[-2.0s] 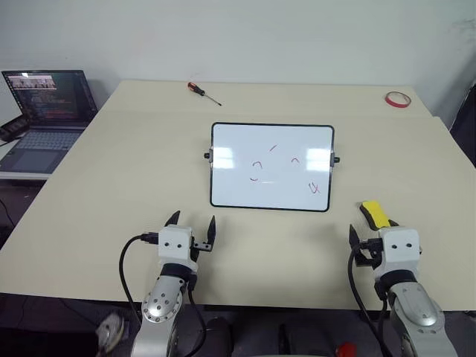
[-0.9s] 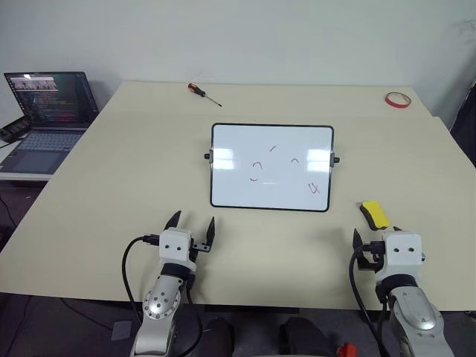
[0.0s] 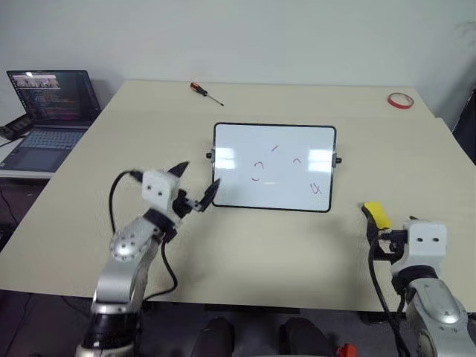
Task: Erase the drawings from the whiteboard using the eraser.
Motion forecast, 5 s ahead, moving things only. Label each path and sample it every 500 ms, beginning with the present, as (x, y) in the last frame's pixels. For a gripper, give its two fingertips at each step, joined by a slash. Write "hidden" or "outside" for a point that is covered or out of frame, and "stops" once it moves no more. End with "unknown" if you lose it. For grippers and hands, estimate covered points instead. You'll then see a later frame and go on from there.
yellow and black eraser: (375, 215) (375, 215) (375, 215) (373, 214) (373, 213) (373, 213) (375, 213) (368, 199) (340, 171) (310, 162) (292, 177)
left gripper: (189, 161)/(220, 178) (263, 173)/(277, 203) (293, 192)/(297, 225) (298, 193)/(303, 226) (297, 192)/(302, 226) (298, 191)/(303, 225) (299, 190)/(303, 223) (279, 178)/(295, 208) (258, 176)/(279, 201) (259, 173)/(280, 197) (258, 173)/(280, 197)
right gripper: (368, 218)/(410, 216) (369, 200)/(405, 203) (367, 203)/(399, 205) (358, 204)/(390, 205) (355, 207)/(387, 206) (361, 207)/(384, 206) (363, 204)/(384, 205) (355, 189)/(377, 192) (329, 169)/(350, 168) (300, 165)/(319, 159) (285, 183)/(300, 174)

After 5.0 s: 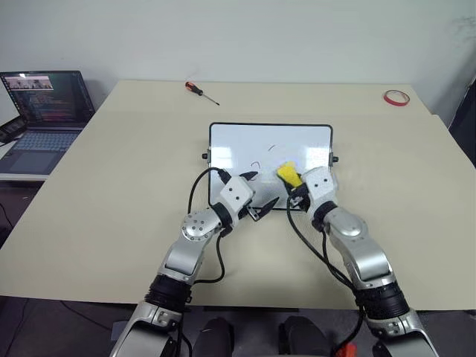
yellow and black eraser: (292, 177) (315, 160) (308, 173) (319, 166) (341, 199) (348, 224) (334, 202) (330, 202) (330, 206) (332, 210) (335, 196)
left gripper: (258, 173)/(280, 197) (259, 171)/(280, 196) (259, 170)/(280, 195) (256, 173)/(277, 197) (243, 181)/(265, 206) (243, 177)/(264, 201) (262, 178)/(280, 205) (268, 178)/(286, 206) (268, 180)/(286, 208) (269, 181)/(287, 208) (265, 173)/(285, 199)
right gripper: (285, 183)/(300, 174) (306, 164)/(324, 157) (301, 177)/(317, 169) (310, 170)/(329, 164) (332, 203)/(351, 196) (339, 226)/(357, 219) (326, 205)/(342, 196) (322, 205)/(339, 196) (323, 210)/(339, 202) (325, 214)/(341, 206) (328, 200)/(344, 191)

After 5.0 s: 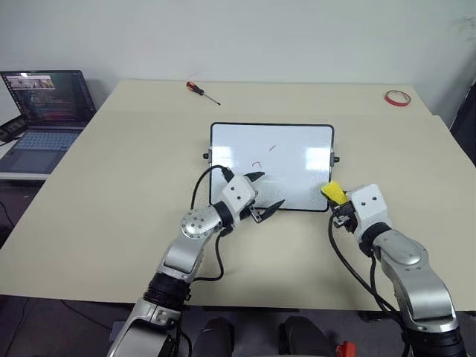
yellow and black eraser: (335, 196) (336, 198) (332, 193) (302, 152) (294, 154) (290, 150) (288, 145) (288, 138) (261, 185) (269, 150) (276, 175)
left gripper: (265, 173)/(285, 199) (225, 176)/(251, 195) (225, 181)/(252, 199) (231, 183)/(257, 202) (229, 183)/(255, 202) (227, 185)/(253, 204) (224, 187)/(251, 206) stops
right gripper: (328, 200)/(344, 191) (328, 202)/(345, 193) (324, 196)/(341, 187) (295, 157)/(310, 147) (286, 158)/(301, 149) (282, 154)/(297, 144) (281, 150)/(295, 139) (281, 144)/(295, 132) (256, 191)/(265, 177) (263, 155)/(275, 143) (269, 180)/(281, 168)

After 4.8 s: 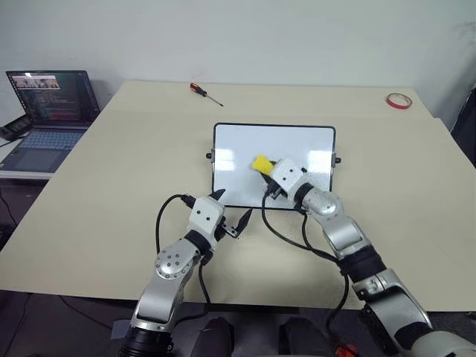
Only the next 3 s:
yellow and black eraser: (266, 168) (290, 185) (313, 195) (344, 200) (372, 212) (374, 218) (376, 219)
left gripper: (225, 189)/(253, 208) (223, 187)/(251, 206) (226, 185)/(253, 204) (257, 191)/(277, 218) (298, 206)/(305, 242) (303, 209)/(307, 247) (292, 201)/(300, 237)
right gripper: (260, 173)/(271, 161) (283, 190)/(296, 179) (305, 199)/(320, 189) (335, 201)/(353, 196) (361, 208)/(383, 209) (362, 212)/(386, 212) (362, 210)/(393, 212)

